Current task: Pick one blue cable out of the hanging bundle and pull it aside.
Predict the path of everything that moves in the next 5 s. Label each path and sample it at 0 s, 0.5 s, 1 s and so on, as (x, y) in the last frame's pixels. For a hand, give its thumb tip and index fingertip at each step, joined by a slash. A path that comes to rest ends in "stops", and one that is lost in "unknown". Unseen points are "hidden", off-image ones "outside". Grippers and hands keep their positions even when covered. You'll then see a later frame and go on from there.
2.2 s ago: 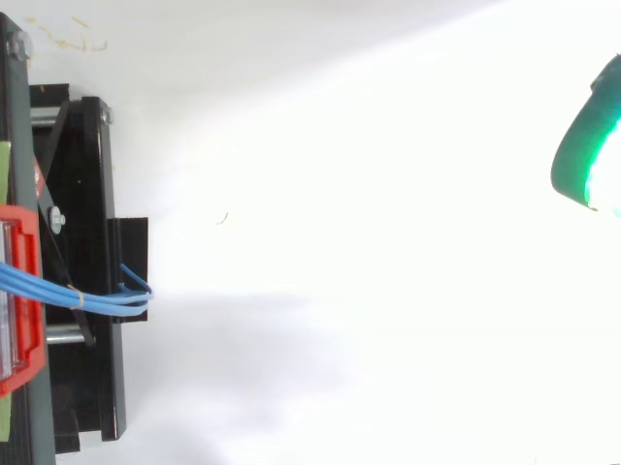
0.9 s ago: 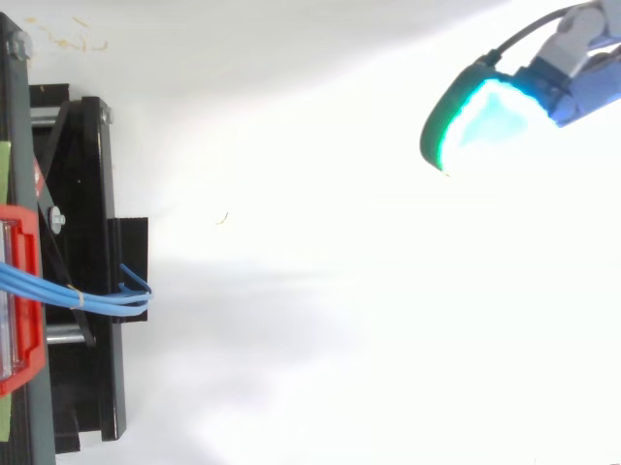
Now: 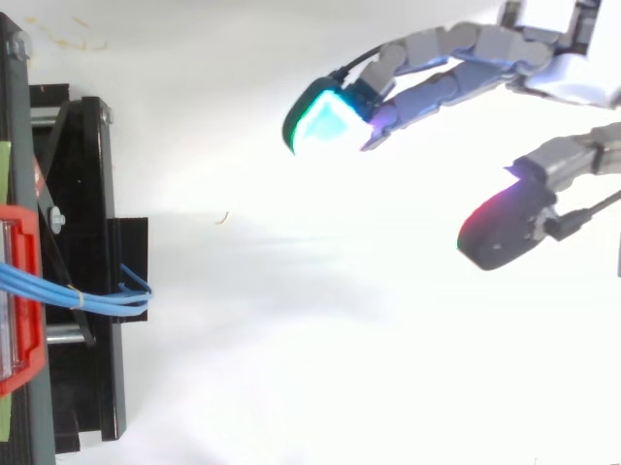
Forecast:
blue cable: (80, 294) (80, 294) (80, 294) (78, 296) (79, 302) (78, 309) (81, 312) (95, 300) (99, 292) (94, 293) (89, 294)
blue cable: (78, 299) (78, 299) (78, 299) (77, 301) (78, 307) (77, 313) (79, 316) (92, 305) (96, 297) (91, 298) (86, 299)
blue cable: (78, 305) (78, 305) (78, 305) (77, 306) (77, 311) (76, 317) (78, 320) (88, 311) (90, 310) (84, 321) (78, 331)
robot hand with glowing fingertips: (456, 247)/(312, 161) (328, 282)/(209, 207) (234, 323)/(134, 258) (210, 357)/(114, 298) (193, 380)/(101, 326) (172, 401)/(88, 348) (158, 413)/(88, 361) (164, 400)/(111, 354) (162, 382)/(118, 346) (147, 369)/(109, 346) (133, 357)/(99, 345)

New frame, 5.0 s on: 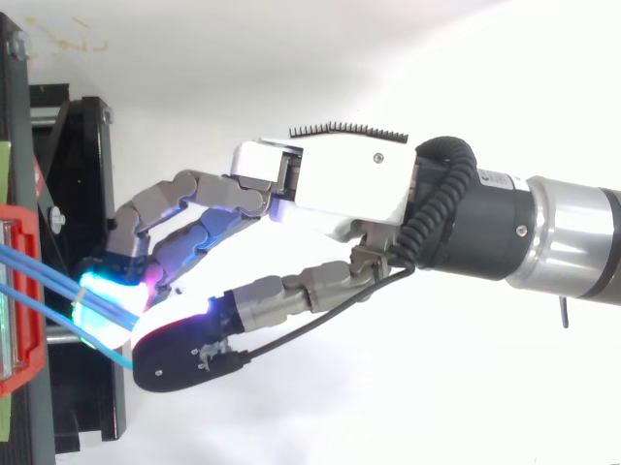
blue cable: (89, 294) (98, 293) (105, 292) (108, 287) (110, 287) (111, 290) (111, 278) (112, 273) (125, 280) (136, 285) (123, 281)
blue cable: (86, 299) (95, 300) (102, 299) (105, 294) (106, 293) (107, 295) (106, 284) stops
robot hand with glowing fingertips: (133, 357)/(99, 345) (141, 356)/(113, 344) (142, 353)/(127, 341) (141, 355)/(132, 340) (140, 354)/(134, 338) (138, 347)/(136, 334) (130, 327)/(136, 326) (128, 319)/(139, 319) (135, 330)/(141, 316) (141, 339)/(139, 317) (140, 337)/(137, 317)

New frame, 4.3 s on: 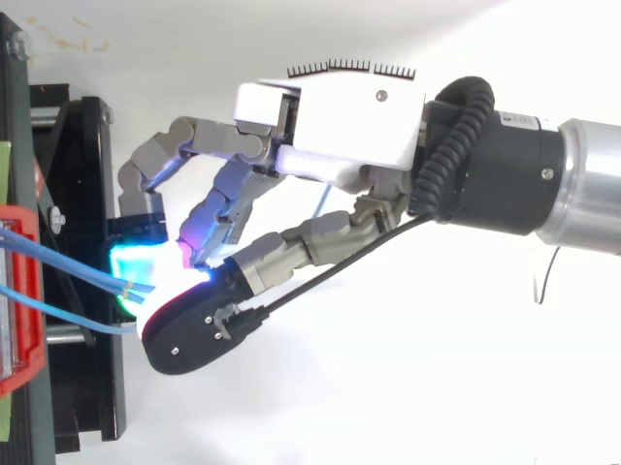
blue cable: (141, 287) (128, 282) (115, 278) (117, 270) (125, 266) (135, 275) (135, 269) (138, 263) (141, 245) (143, 238) (144, 244)
blue cable: (113, 289) (110, 286) (107, 283) (109, 283) (111, 284) (114, 283) (117, 288) (119, 282) (127, 271) (97, 261) (99, 265)
robot hand with glowing fingertips: (142, 339)/(140, 317) (141, 338)/(138, 317) (140, 336)/(136, 317) (134, 322)/(136, 315) (131, 312)/(139, 312) (144, 331)/(148, 310) (155, 340)/(143, 308) (139, 313)/(141, 303) (148, 293)/(153, 289) (213, 290)/(213, 274) (236, 297)/(235, 281)

